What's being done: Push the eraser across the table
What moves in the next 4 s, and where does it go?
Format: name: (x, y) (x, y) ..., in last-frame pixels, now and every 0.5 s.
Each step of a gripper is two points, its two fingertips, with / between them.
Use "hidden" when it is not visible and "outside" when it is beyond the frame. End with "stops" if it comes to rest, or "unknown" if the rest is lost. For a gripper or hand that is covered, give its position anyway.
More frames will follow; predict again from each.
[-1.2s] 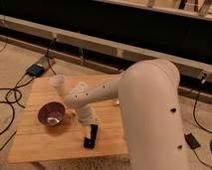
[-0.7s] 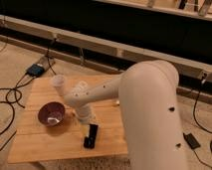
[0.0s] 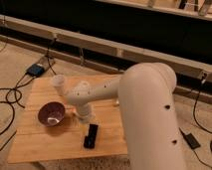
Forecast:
black eraser: (91, 136) (91, 136) (90, 140) (88, 145) (82, 154) (78, 166) hidden hidden hidden
robot's right gripper: (85, 138)/(93, 123) (86, 139)/(94, 124) (84, 144)/(94, 129) (83, 150)/(93, 135) (79, 160)/(89, 143) outside/(83, 153) outside/(77, 160) (68, 154)/(78, 134) (68, 151)/(78, 130)

